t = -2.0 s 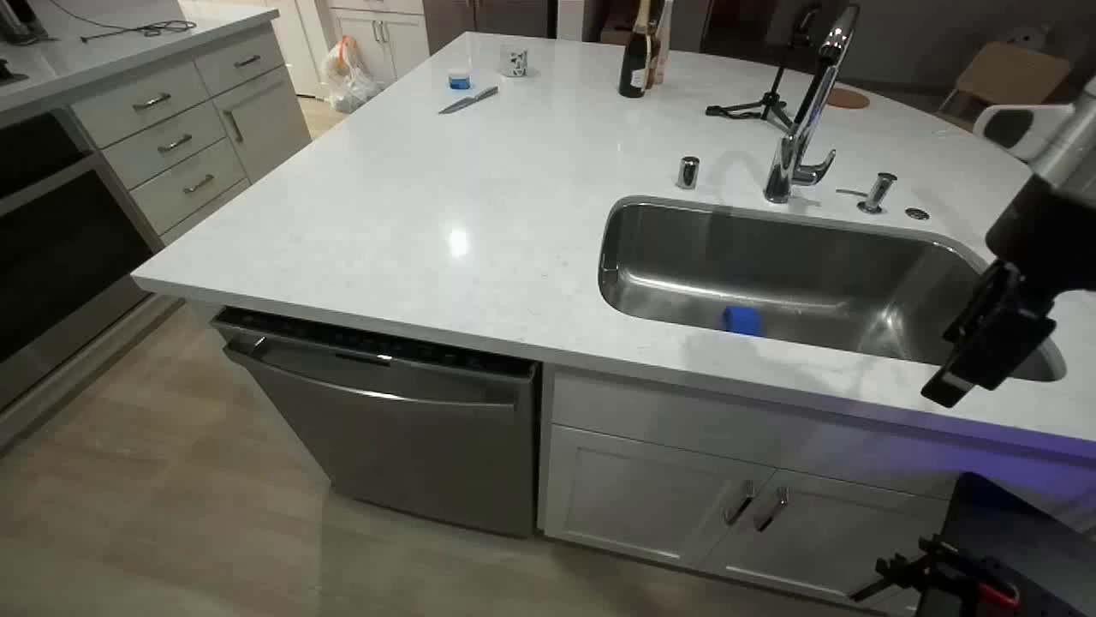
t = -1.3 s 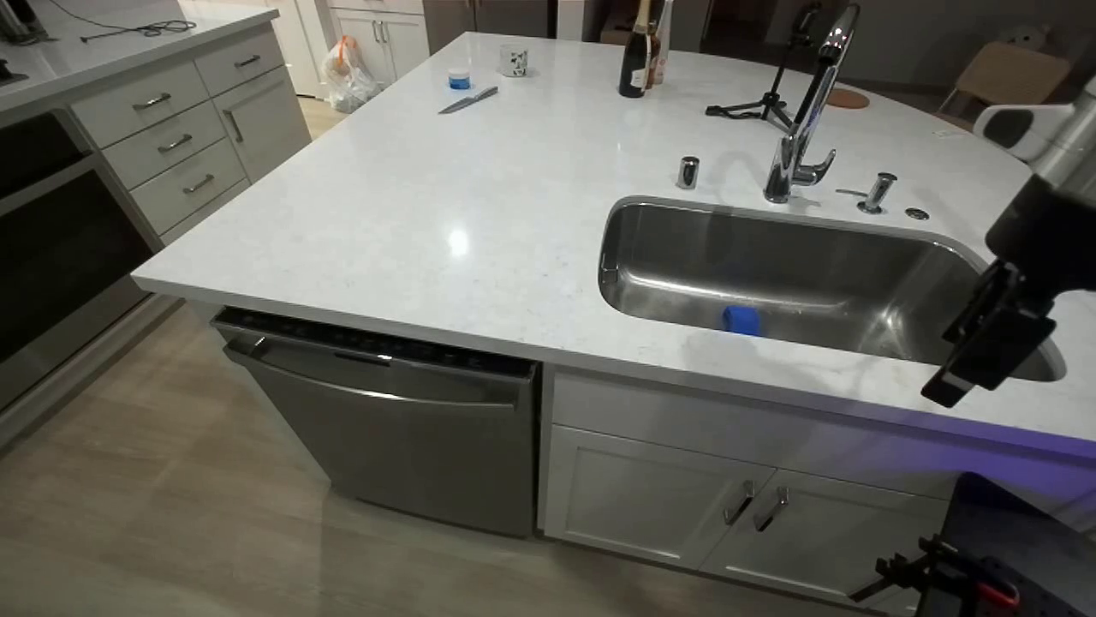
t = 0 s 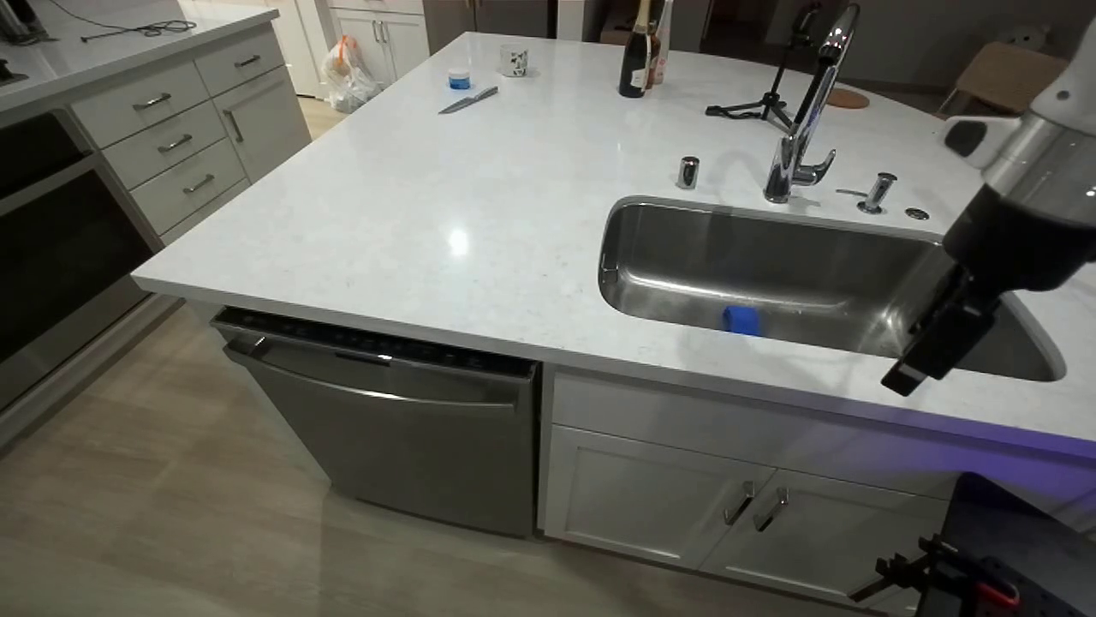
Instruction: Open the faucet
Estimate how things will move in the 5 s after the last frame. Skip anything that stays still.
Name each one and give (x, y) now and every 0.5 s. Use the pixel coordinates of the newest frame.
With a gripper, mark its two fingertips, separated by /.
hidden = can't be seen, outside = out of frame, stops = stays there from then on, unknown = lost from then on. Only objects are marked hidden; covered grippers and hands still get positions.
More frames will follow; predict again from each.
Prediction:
gripper: (914, 336)/(893, 385) (836, 294)/(799, 331) (851, 275)/(800, 301) (892, 262)/(837, 282) (963, 239)/(905, 259) (992, 235)/(938, 257) (977, 226)/(918, 243) (967, 223)/(902, 230) (961, 209)/(898, 212) (930, 193)/(872, 193) (909, 175)/(855, 173)

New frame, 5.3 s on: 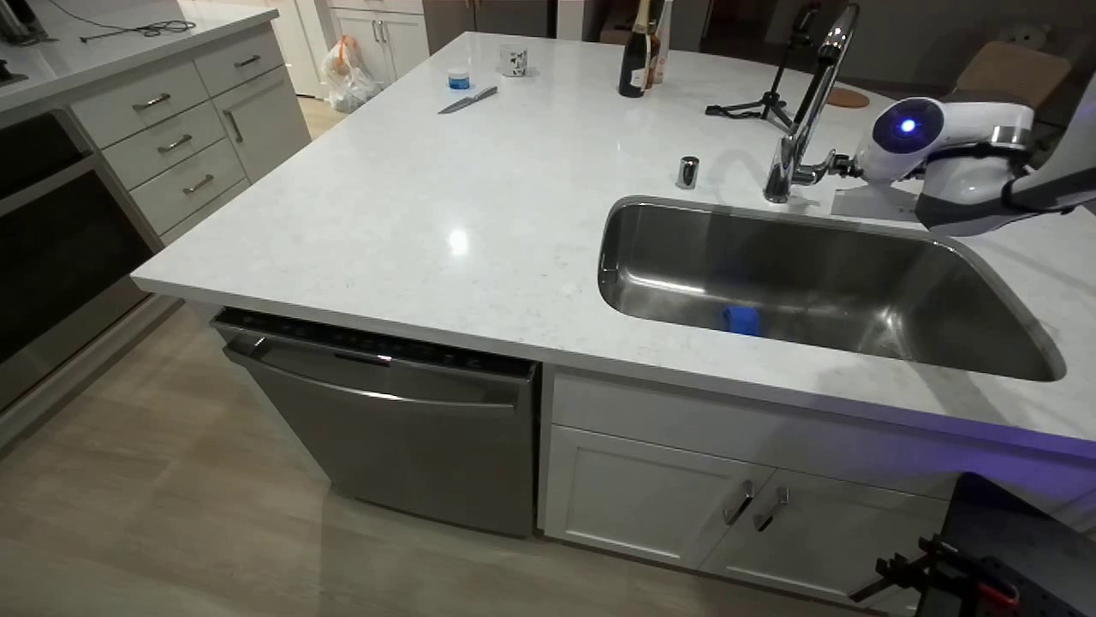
gripper: (898, 175)/(846, 174) (873, 174)/(824, 173) (865, 154)/(817, 154) (866, 157)/(819, 159) (869, 157)/(821, 159) (874, 155)/(826, 156) (876, 156)/(829, 156) (880, 157)/(833, 157) (896, 153)/(848, 152) (915, 158)/(865, 157) (919, 150)/(868, 150)

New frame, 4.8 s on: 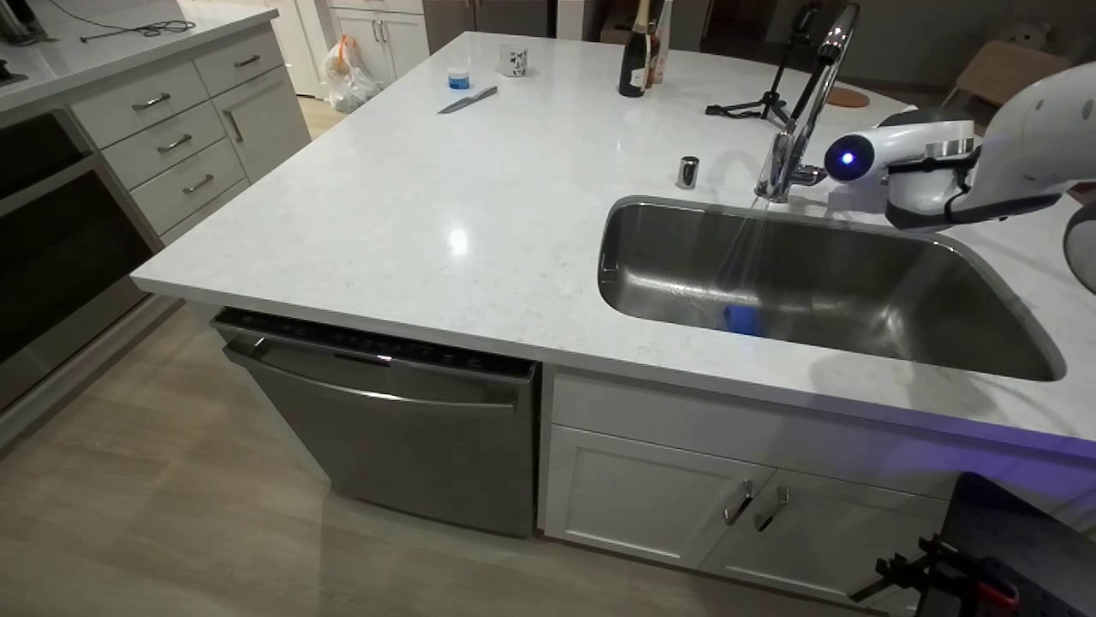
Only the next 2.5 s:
gripper: (919, 154)/(868, 154) (917, 142)/(865, 143) (931, 126)/(874, 133) (972, 105)/(908, 123) (998, 104)/(930, 128) (997, 106)/(929, 129)

